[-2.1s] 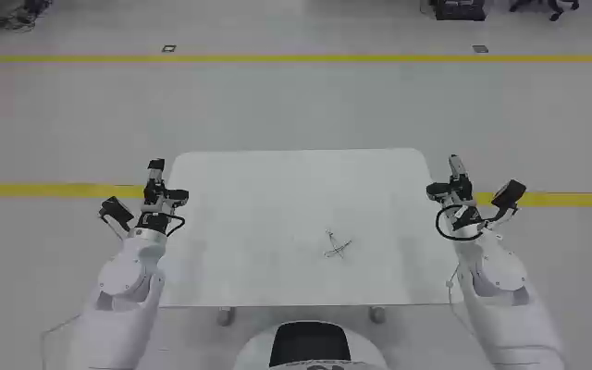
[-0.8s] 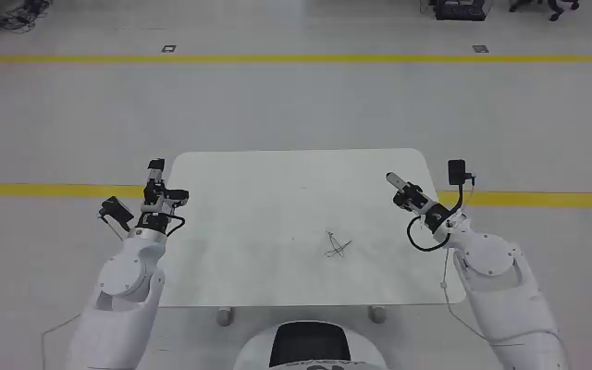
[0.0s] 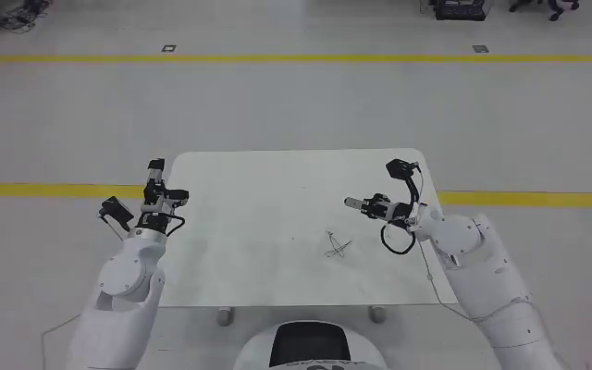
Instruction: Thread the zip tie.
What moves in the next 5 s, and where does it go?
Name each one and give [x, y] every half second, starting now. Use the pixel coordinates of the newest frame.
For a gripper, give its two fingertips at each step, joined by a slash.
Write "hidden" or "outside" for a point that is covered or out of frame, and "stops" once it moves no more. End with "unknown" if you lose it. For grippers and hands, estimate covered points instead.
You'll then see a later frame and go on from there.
robot's right gripper: [345, 201]/[374, 204] [337, 205]/[370, 201] [321, 218]/[360, 208] [319, 224]/[358, 209] [316, 230]/[355, 213] stops

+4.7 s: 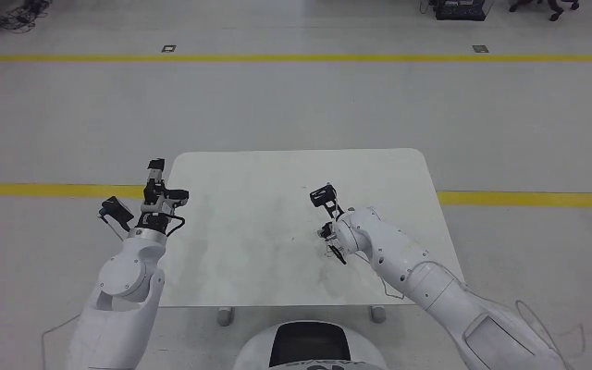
robot's right gripper: [317, 234]/[357, 215] [315, 238]/[354, 219] [319, 236]/[349, 222] [324, 236]/[342, 228] [326, 239]/[339, 233] [328, 241]/[336, 237] [331, 243]/[334, 242] [331, 244]/[334, 242] [332, 239]/[332, 239] [335, 234]/[335, 234] [336, 235]/[337, 235]

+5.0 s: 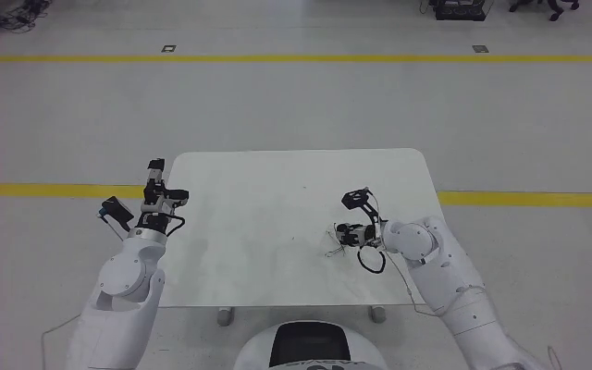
black zip tie: [338, 238] [334, 240] [333, 240] [340, 240] [341, 241] [340, 242] [329, 230] [325, 228] [329, 225] stops
robot's left gripper: [180, 194]/[159, 161] [180, 194]/[159, 161] [180, 194]/[159, 161] [180, 194]/[159, 161] [180, 194]/[159, 161] [180, 194]/[159, 161] [180, 194]/[159, 161] [180, 194]/[159, 161] [207, 206]/[186, 172] [232, 216]/[212, 180] [266, 242]/[255, 205]
robot's right gripper: [336, 235]/[337, 235] [331, 237]/[331, 237] [330, 237]/[331, 237] [336, 235]/[336, 234] [339, 241]/[339, 241] [339, 242]/[339, 242] [328, 225]/[328, 225] [324, 222]/[324, 222] [329, 219]/[329, 219] [331, 218]/[331, 218] [335, 221]/[335, 221]

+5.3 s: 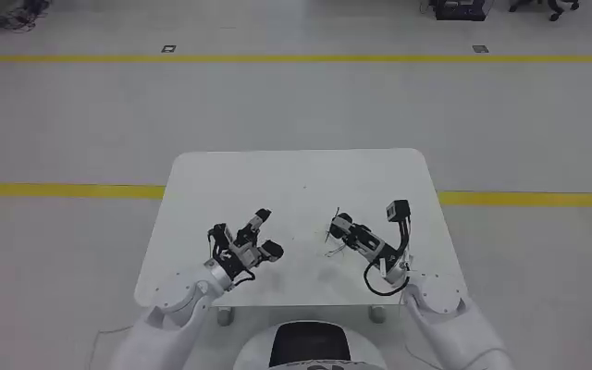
black zip tie: [331, 225] [329, 227] [327, 228] [327, 228] [324, 230] stops
robot's left gripper: [278, 250]/[265, 211] [309, 250]/[297, 210] [313, 252]/[310, 220] [313, 250]/[316, 224] [310, 247]/[317, 225] [309, 246]/[317, 225] [315, 240]/[319, 228] [317, 236]/[319, 231] stops

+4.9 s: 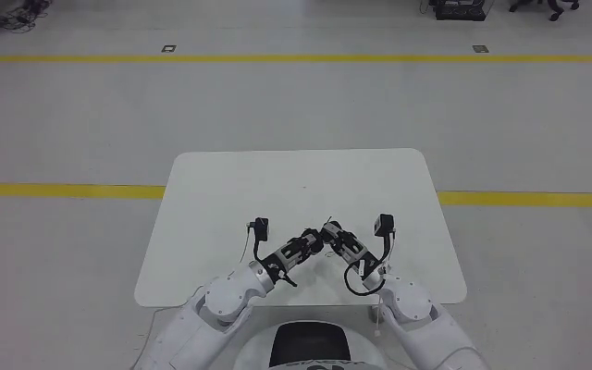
black zip tie: [321, 230] [318, 232] [310, 235] [312, 242] [318, 249] [321, 254] [322, 258] [323, 261] stops
robot's left gripper: [319, 235]/[319, 234] [319, 236]/[319, 235] [307, 238]/[307, 238] [306, 244]/[306, 244] [307, 252]/[307, 252] [311, 263]/[311, 263] stops
robot's right gripper: [324, 224]/[324, 225] [325, 224]/[324, 227] [344, 220]/[333, 242] [353, 226]/[338, 249] [353, 239]/[337, 262] [355, 246]/[333, 274] [354, 242]/[329, 274] [362, 238]/[330, 271] [345, 250]/[331, 264] [341, 256]/[335, 263] [339, 260]/[338, 261]

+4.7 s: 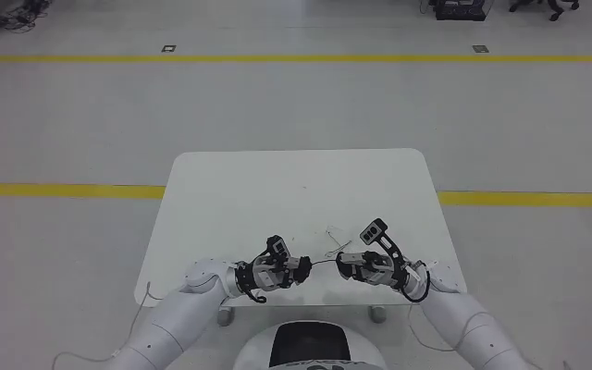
robot's left gripper: [312, 266]/[311, 265] [312, 266]/[312, 266] [312, 267]/[312, 267] [313, 268]/[313, 267] [313, 267]/[313, 266] [317, 276]/[311, 257] [316, 285]/[302, 244] [318, 275]/[313, 240] [322, 275]/[317, 241] [326, 280]/[321, 245] [329, 282]/[324, 247]

